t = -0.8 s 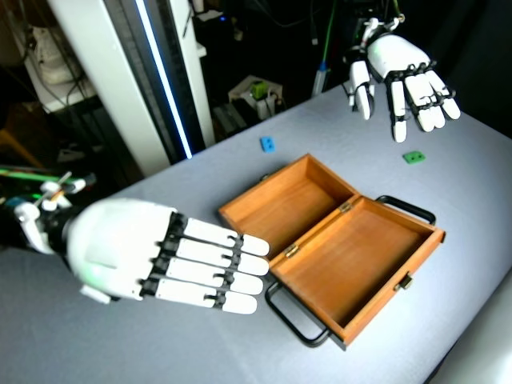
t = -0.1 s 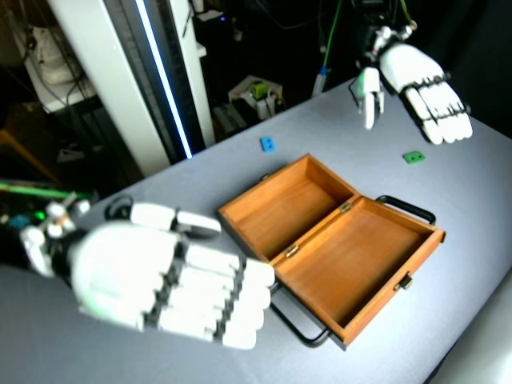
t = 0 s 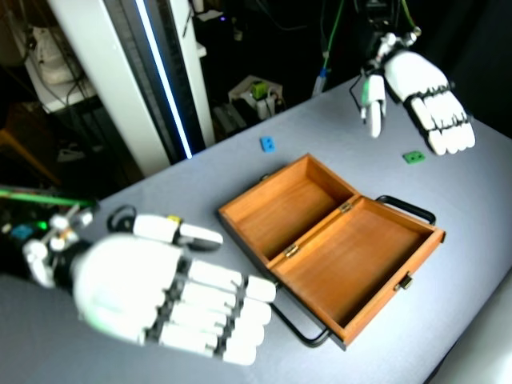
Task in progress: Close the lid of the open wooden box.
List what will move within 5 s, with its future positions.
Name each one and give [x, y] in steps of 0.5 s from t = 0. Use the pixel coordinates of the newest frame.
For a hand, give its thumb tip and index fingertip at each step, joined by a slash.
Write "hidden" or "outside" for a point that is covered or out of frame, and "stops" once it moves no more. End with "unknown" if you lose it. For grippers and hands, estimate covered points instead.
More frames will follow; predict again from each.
wooden box with hinged lid: [330, 245] [330, 245] [330, 245] [330, 245] [330, 245] [322, 239] [317, 232] [308, 213] [298, 196] [286, 181] [279, 177]
left robot hand: [222, 240]/[276, 292] [236, 287]/[286, 351] [238, 304]/[283, 366] [249, 287]/[292, 346] [254, 282]/[296, 339] [254, 278]/[300, 335] [251, 274]/[301, 328] [249, 256]/[302, 306] [234, 227]/[293, 273] [219, 199]/[279, 239] [211, 193]/[264, 227]
right robot hand: [375, 137]/[440, 154] [386, 167]/[435, 197] [376, 183]/[425, 218] [369, 188]/[416, 220] [361, 188]/[411, 220] [362, 182]/[413, 211] [363, 176]/[416, 201] [352, 166]/[409, 198] [344, 147]/[397, 181] [340, 128]/[386, 169] [336, 126]/[379, 166]

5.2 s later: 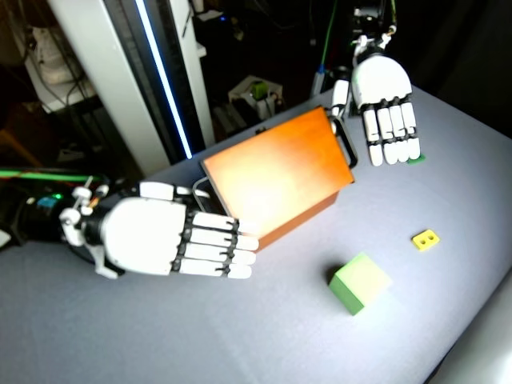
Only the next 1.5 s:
wooden box with hinged lid: [278, 178] [277, 179] [275, 182] [274, 188]
left robot hand: [210, 195]/[258, 228] [207, 198]/[255, 229] [201, 193]/[255, 226] [191, 192]/[248, 221]
right robot hand: [334, 130]/[377, 166] [329, 130]/[367, 168] [328, 137]/[366, 169] [329, 140]/[366, 169]

